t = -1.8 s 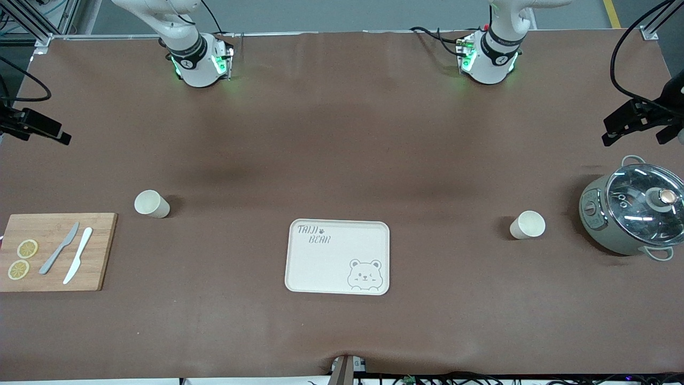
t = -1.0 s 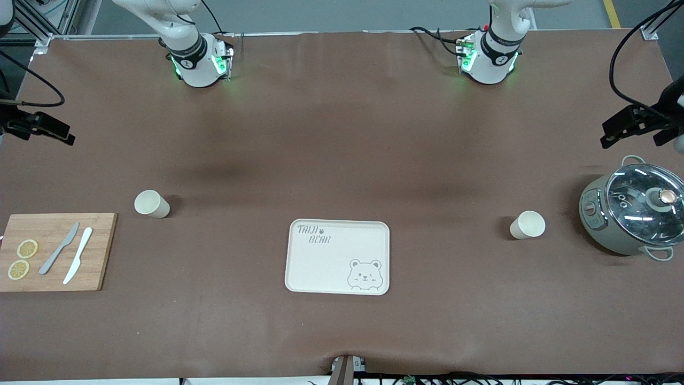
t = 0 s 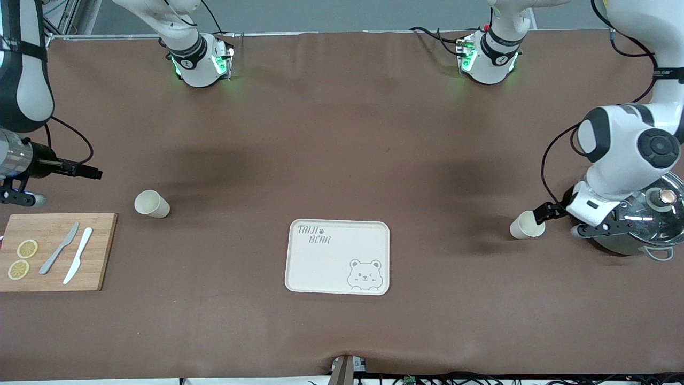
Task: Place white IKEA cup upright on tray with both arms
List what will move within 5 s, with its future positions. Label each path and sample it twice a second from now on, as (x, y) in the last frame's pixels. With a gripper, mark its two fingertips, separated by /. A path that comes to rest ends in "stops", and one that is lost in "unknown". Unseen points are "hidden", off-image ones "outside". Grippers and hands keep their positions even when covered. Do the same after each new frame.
white cup: (152, 203) (152, 203) (152, 203) (152, 203) (152, 203) (153, 202) (137, 194) (150, 194) (192, 211) (230, 225) (264, 231)
white cup: (527, 225) (527, 225) (527, 225) (527, 222) (524, 223) (513, 225) (458, 227) (401, 237) (369, 245) stops
robot's left gripper: (539, 222)/(570, 219) (532, 224)/(560, 220) (536, 221)/(556, 217) (537, 219)/(544, 218) (535, 222)/(536, 222) (527, 224)/(529, 223) (470, 227)/(471, 227) (406, 231)/(408, 231) (376, 241)/(377, 241) (370, 244)/(382, 239) (391, 255)/(418, 239)
robot's right gripper: (67, 168)/(99, 175) (88, 184)/(116, 191) (111, 189)/(133, 196) (122, 194)/(139, 200) (133, 197)/(143, 201) (140, 198)/(141, 198) (122, 186)/(123, 186) (130, 188)/(131, 188) (178, 200)/(178, 201) (235, 218)/(235, 218) (276, 229)/(277, 229)

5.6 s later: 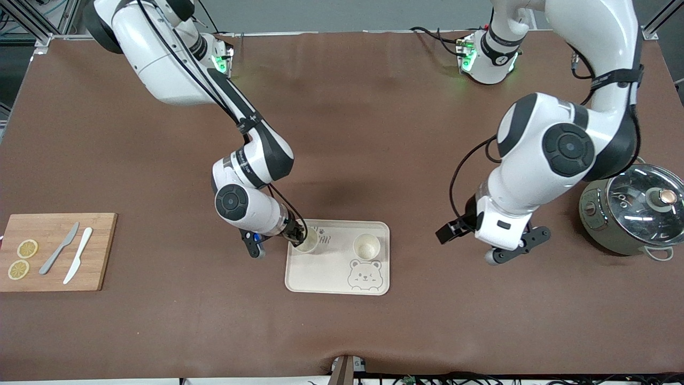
robot's left gripper: (442, 240)/(474, 225) (498, 225)/(533, 214) (536, 201)/(575, 191) (565, 174)/(607, 165) (602, 150)/(650, 141) (600, 120)/(649, 114) (577, 107)/(626, 103) (576, 114)/(623, 110) (575, 119)/(622, 116) (575, 115)/(621, 112) (576, 113)/(622, 109)
robot's right gripper: (301, 229)/(301, 230) (285, 228)/(294, 244) (260, 215)/(275, 242) (211, 198)/(227, 229) (154, 178)/(176, 208) (93, 154)/(124, 176) (16, 142)/(57, 149) outside/(33, 115) outside/(42, 116) stops

